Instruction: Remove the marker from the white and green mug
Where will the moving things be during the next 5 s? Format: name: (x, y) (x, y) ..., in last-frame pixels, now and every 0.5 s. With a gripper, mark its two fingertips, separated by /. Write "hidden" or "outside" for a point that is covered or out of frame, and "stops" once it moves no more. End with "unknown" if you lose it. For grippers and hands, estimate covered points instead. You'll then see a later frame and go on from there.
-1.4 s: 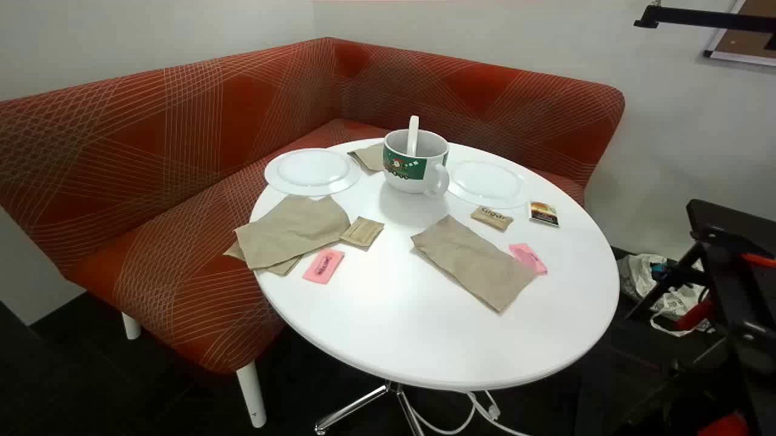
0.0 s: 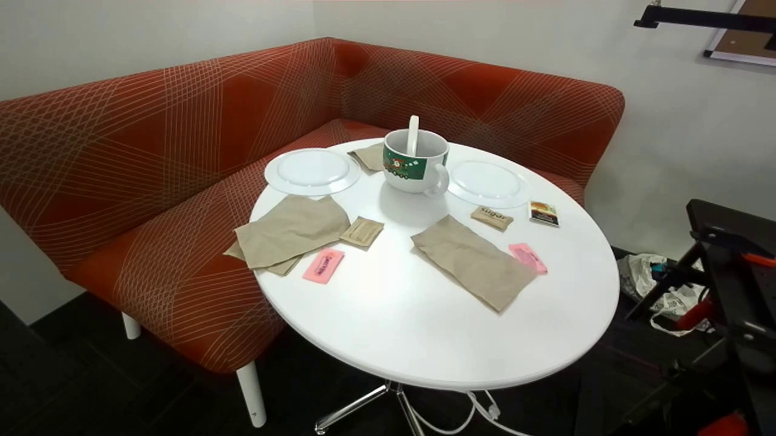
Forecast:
white marker with black cap: (412, 147) (412, 147) (412, 147) (412, 147) (412, 147) (412, 147) (412, 147) (412, 147) (412, 147) (409, 147) (406, 130)
gripper: outside (485, 28)/(434, 10) (459, 68)/(408, 57) (459, 100)/(410, 95) (455, 121)/(417, 120) (453, 126)/(414, 127) (444, 134)/(409, 135) (434, 139)/(401, 141) (428, 144)/(399, 146) (412, 145)/(403, 146) (409, 128)/(399, 128)

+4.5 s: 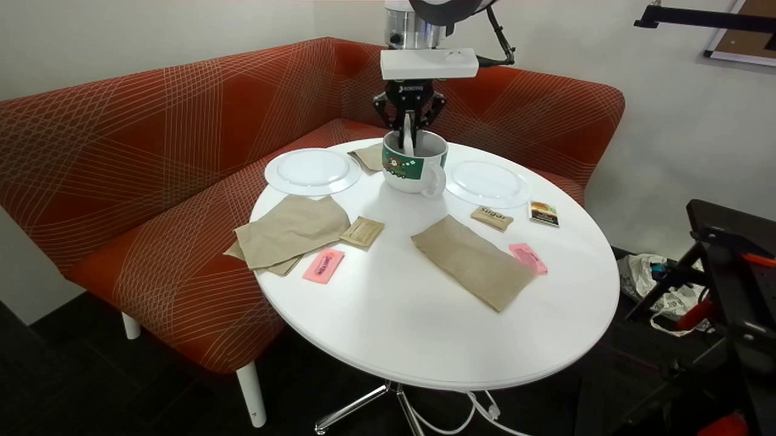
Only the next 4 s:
white marker with black cap: (409, 147) (406, 128) (420, 94) (439, 98) (455, 153) (471, 207) (484, 253) (485, 284) (469, 308)
gripper: (412, 145)/(402, 145) (409, 125)/(399, 126) (424, 80)/(413, 80) (440, 79)/(427, 78) (455, 151)/(442, 152) (459, 195)/(447, 198) (466, 228)/(457, 233) (465, 260)/(456, 266) (468, 255)/(442, 272)

